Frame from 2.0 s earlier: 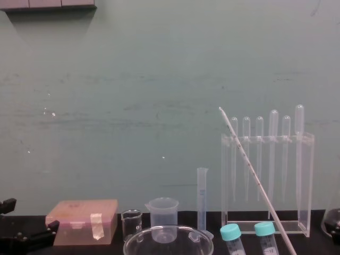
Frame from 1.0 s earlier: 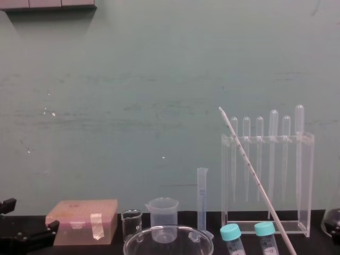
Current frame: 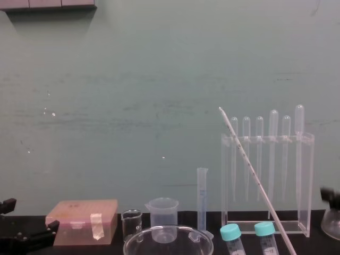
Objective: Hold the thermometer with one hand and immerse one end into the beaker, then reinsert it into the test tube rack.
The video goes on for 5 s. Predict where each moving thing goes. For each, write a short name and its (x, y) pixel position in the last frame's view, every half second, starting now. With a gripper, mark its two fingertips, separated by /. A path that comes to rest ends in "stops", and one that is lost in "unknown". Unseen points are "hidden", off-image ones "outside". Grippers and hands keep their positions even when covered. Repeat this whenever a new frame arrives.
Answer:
glass thermometer: (271, 208) (271, 208) (271, 208) (271, 208) (271, 208) (271, 208) (271, 208) (271, 208) (277, 194) (287, 171) (288, 114)
right gripper: (324, 194)/(339, 182) (275, 128)/(304, 125) (224, 149)/(255, 141) (208, 155)/(239, 146) (210, 155)/(240, 146) (213, 157)/(243, 147) (220, 154)/(237, 149) (225, 153)/(232, 150) (239, 135)/(242, 135) (258, 108)/(262, 108) (267, 44)/(271, 45)

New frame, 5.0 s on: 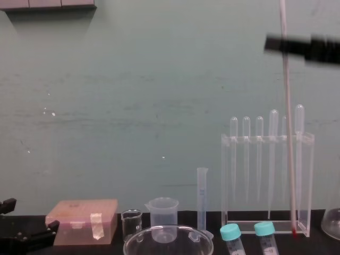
glass thermometer: (288, 114) (215, 54) (159, 92) (144, 157) (149, 176) (151, 176) (153, 177) (154, 179) stops
right gripper: (267, 44)/(271, 45) (196, 7)/(200, 8) (134, 38)/(138, 39) (115, 96)/(118, 97) (120, 114)/(123, 115) (123, 115)/(126, 115) (124, 116)/(128, 117) (125, 118)/(128, 119) stops

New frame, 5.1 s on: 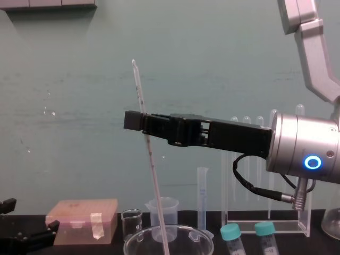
glass thermometer: (155, 180) (155, 180) (154, 181) (154, 181) (154, 181) (153, 183) (154, 138) (196, 101) (265, 78) (303, 109) (301, 132)
right gripper: (126, 120)/(130, 121) (125, 120)/(129, 121) (124, 121)/(128, 121) (124, 121)/(128, 121) (124, 121)/(128, 122) (123, 123)/(127, 123) (126, 72)/(129, 73) (171, 33)/(175, 34) (243, 9)/(248, 10) (277, 35)/(281, 36) (277, 67)/(281, 68)

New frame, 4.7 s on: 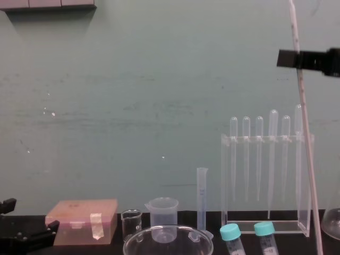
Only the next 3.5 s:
glass thermometer: (305, 124) (297, 138) (296, 173) (294, 179) (292, 185) (286, 196) (275, 209) (275, 209)
right gripper: (279, 58)/(284, 59) (276, 73)/(280, 74) (271, 110)/(276, 110) (267, 116)/(274, 116) (262, 122)/(273, 121) (257, 127)/(273, 124) (262, 121)/(289, 118) (307, 166)/(323, 157)

